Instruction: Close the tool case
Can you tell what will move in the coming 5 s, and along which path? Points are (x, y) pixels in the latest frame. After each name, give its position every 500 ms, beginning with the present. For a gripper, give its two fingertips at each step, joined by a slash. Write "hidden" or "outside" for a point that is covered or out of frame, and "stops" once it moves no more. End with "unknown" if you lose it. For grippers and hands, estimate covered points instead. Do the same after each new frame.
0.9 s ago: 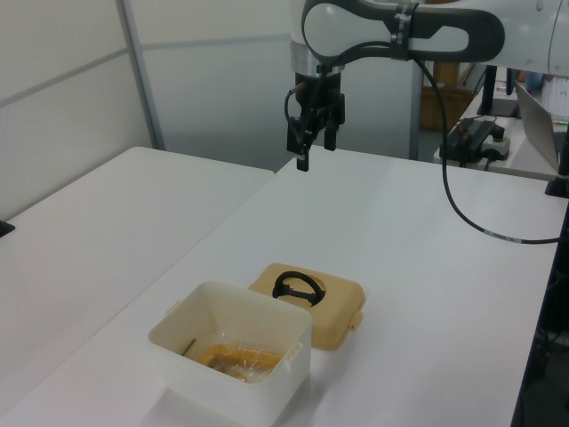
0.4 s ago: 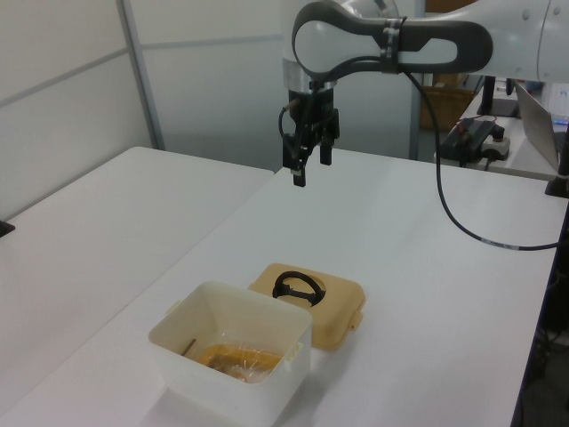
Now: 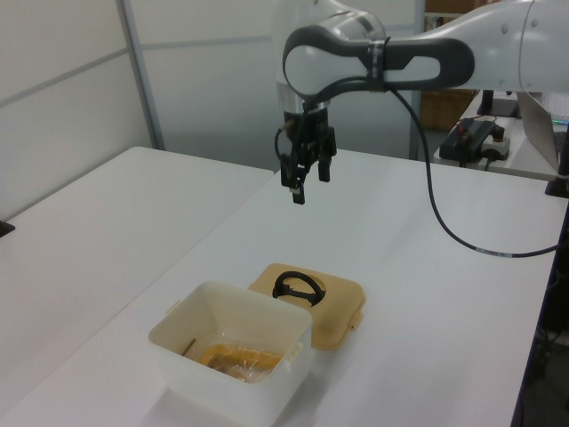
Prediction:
tan lid with black handle: (303, 304) (303, 304) (303, 304) (303, 304) (303, 304) (294, 309) (294, 309) (294, 309) (294, 309) (295, 301) (291, 280)
gripper: (325, 181)/(301, 202) (318, 202)/(295, 224) (318, 225)/(298, 250) (323, 242)/(306, 268) (319, 253)/(304, 277) (310, 253)/(295, 277) (304, 246)/(289, 270) (299, 262)/(284, 286) (298, 276)/(290, 289) (289, 271)/(286, 275) (288, 248)/(285, 251)

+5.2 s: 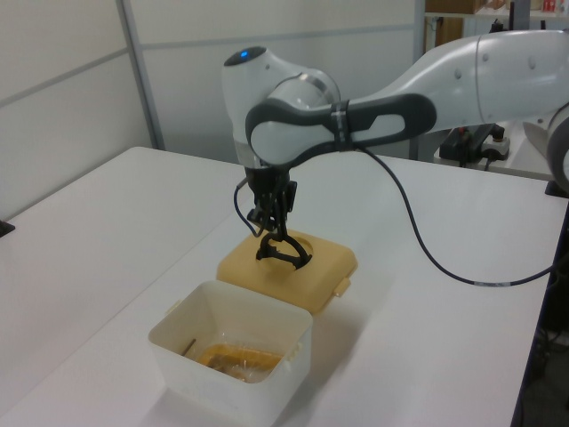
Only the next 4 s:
tan lid with black handle: (287, 269) (278, 253) (277, 248) (272, 255) (255, 279) (247, 298) (239, 312) (231, 324) (229, 331)
gripper: (283, 237)/(280, 240) (268, 221)/(265, 224) (269, 216)/(266, 219) (271, 214)/(269, 217) (246, 240)/(243, 243) (240, 257)/(237, 260) (233, 276)/(230, 279) (224, 285)/(221, 289) (228, 286)/(216, 301)

